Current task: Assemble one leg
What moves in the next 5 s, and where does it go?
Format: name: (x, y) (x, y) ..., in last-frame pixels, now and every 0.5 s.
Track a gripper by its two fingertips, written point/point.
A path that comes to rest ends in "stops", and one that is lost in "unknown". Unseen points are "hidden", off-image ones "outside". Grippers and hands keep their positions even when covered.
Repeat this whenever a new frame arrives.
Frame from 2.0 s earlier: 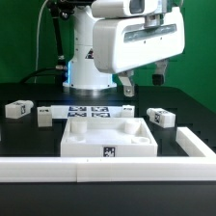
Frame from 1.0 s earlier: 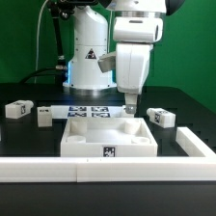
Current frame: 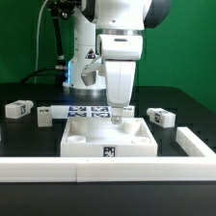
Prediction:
white square tabletop: (108, 139) (108, 139) (108, 139) (106, 140) (106, 141) (123, 144) (137, 146) (144, 148) stops
gripper: (116, 122)/(115, 113) (114, 125)/(113, 115) (112, 131)/(112, 119) (112, 129)/(112, 122) (112, 126)/(112, 125) (118, 127)/(118, 126) (139, 131)/(139, 130) (141, 133)/(139, 130) (143, 137)/(137, 127) (143, 128)/(140, 119) (147, 121)/(146, 112)

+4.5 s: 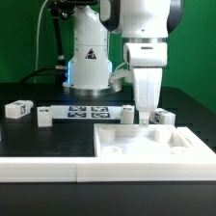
white table leg with tags: (162, 117) (162, 117) (162, 117) (162, 117) (162, 117) (162, 117) (162, 117) (162, 117) (162, 117) (163, 117) (163, 112)
gripper: (143, 128)/(140, 119) (147, 121)/(146, 112) (150, 119)/(162, 112) (152, 118)/(172, 112) (160, 116)/(186, 112) (157, 117)/(182, 114) (155, 118)/(180, 115) (156, 117)/(181, 115) (153, 122)/(177, 119) (160, 122)/(171, 121) (161, 115)/(172, 114)

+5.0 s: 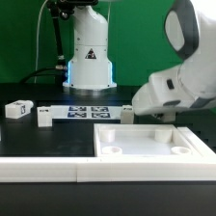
white table leg with tags: (163, 112) (166, 91) (168, 92) (171, 93) (175, 94) (177, 95) (178, 97) (181, 102) (183, 106) (184, 109) (187, 115)
gripper: (161, 115)/(172, 114) (162, 94)/(174, 93) (166, 94)/(178, 93) (171, 89)/(184, 88) (171, 88)/(184, 87) (173, 86)/(187, 85) (174, 88)/(188, 87) (175, 89)/(189, 88) (179, 97)/(194, 96) (178, 97)/(192, 96) (183, 105)/(198, 104)

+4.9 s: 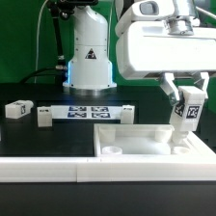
white table leg with tags: (187, 113) (186, 121) (185, 128) (185, 131) stops
gripper: (182, 103)/(197, 102) (185, 115)/(199, 114) (184, 121)/(198, 119) (178, 123)/(196, 121) (170, 123)/(203, 121) (171, 113)/(204, 111) (170, 117)/(203, 113) (170, 118)/(201, 111) (177, 118)/(198, 113) (180, 117)/(195, 113) (180, 116)/(199, 114)

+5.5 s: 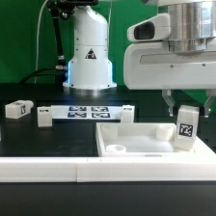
gripper: (180, 115)/(200, 116) (171, 117)/(211, 116) (179, 118)/(213, 114) (175, 122)/(199, 115) (179, 121)/(194, 116) (181, 120)/(194, 117) (178, 120)/(196, 119) (177, 119)/(195, 121) (177, 118)/(193, 122) (171, 117)/(206, 123) (173, 118)/(214, 120)

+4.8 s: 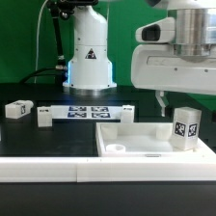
gripper: (173, 117)/(213, 122) (173, 120)/(213, 119) (177, 121)/(208, 117) (177, 122)/(201, 117) (183, 121)/(196, 118) (179, 120)/(197, 119) (177, 120)/(196, 122) (178, 119)/(194, 123) (180, 119)/(193, 123) (172, 118)/(207, 125) (170, 119)/(212, 122)

